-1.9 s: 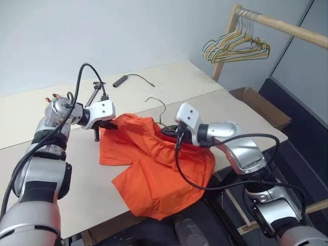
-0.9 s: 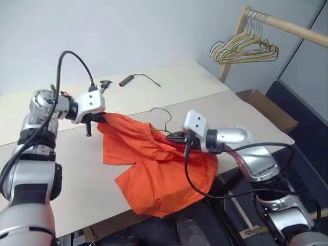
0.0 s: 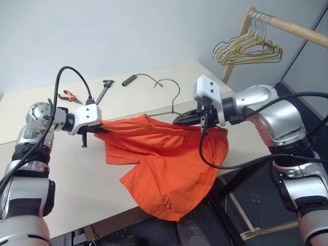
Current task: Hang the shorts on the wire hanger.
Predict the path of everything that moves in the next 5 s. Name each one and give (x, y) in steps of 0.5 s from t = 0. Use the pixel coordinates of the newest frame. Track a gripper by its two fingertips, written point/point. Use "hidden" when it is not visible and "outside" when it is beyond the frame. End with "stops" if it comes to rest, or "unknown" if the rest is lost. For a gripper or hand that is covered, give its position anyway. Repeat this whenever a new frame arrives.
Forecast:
orange shorts: (167, 161) (160, 161) (154, 162) (150, 164) (147, 162) (148, 163) (155, 160) (159, 161) (161, 158) (162, 156) (168, 153)
olive wire hanger: (172, 119) (165, 127) (157, 133) (158, 138) (159, 136) (160, 136) (173, 137) (173, 127) (174, 116) (176, 111) (179, 106)
left gripper: (110, 131)/(109, 128) (106, 119)/(106, 114) (105, 114)/(104, 109) (103, 118)/(102, 113) (99, 114)/(99, 109) (99, 113)/(98, 108) (102, 116)/(102, 112) (102, 118)/(102, 113) (106, 128)/(105, 124) (103, 142)/(101, 132) (104, 133)/(104, 105)
right gripper: (172, 123)/(174, 121) (166, 129)/(167, 127) (157, 133)/(158, 131) (159, 139)/(160, 137) (159, 138)/(161, 136) (161, 137)/(162, 135) (174, 139)/(175, 137) (173, 133)/(175, 131) (174, 122)/(176, 120) (176, 116)/(177, 114) (179, 112)/(181, 110)

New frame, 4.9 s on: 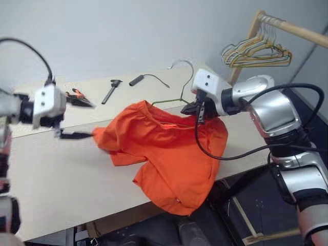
orange shorts: (168, 154) (166, 151) (165, 152) (163, 152) (162, 152) (161, 152) (168, 151) (184, 148) (228, 133) (269, 126) (286, 133)
olive wire hanger: (180, 107) (175, 104) (173, 106) (169, 107) (169, 107) (170, 109) (184, 111) (216, 108) (279, 95) hidden hidden
left gripper: (95, 135)/(95, 107) (137, 122)/(139, 99) (142, 125)/(141, 120) (141, 126)/(139, 121) (142, 126)/(140, 121) (143, 126)/(141, 122) (144, 117)/(140, 108) (148, 90)/(139, 72) (155, 82)/(144, 61) (159, 87)/(148, 65) (159, 91)/(149, 68)
right gripper: (180, 112)/(182, 110) (175, 110)/(176, 108) (173, 111)/(175, 109) (193, 108)/(199, 89) (200, 119)/(207, 97) (197, 125)/(201, 114) (204, 128)/(207, 123) (225, 135)/(228, 132) (268, 126)/(270, 124) (304, 116)/(306, 113) outside

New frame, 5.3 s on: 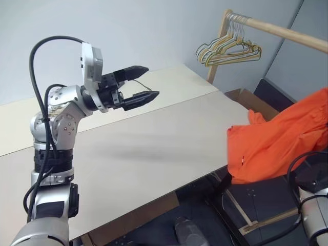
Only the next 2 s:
orange shorts: (291, 138) (296, 146) (296, 143) (306, 165) (314, 181)
left gripper: (159, 93)/(149, 69) (160, 94)/(149, 70) (162, 99)/(151, 76) (146, 125)/(134, 102) (136, 140)/(124, 117)

